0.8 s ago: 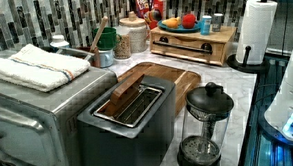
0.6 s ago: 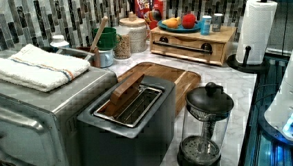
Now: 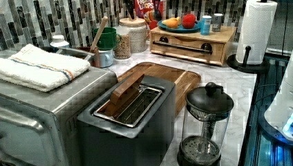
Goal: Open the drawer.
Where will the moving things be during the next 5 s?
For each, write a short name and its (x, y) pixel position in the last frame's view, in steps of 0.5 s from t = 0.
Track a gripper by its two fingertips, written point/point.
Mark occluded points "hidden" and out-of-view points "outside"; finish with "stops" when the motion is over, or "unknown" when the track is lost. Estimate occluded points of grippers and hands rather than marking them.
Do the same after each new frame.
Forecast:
black robot gripper: (133, 19)/(156, 16) (145, 28)/(161, 23) (156, 26)/(170, 20) (166, 23)/(178, 17) (163, 25)/(173, 18) (163, 33)/(172, 25) (171, 46)/(179, 38) (174, 56)/(183, 47) (175, 60)/(185, 51) (177, 62)/(187, 53) (177, 62)/(187, 53)

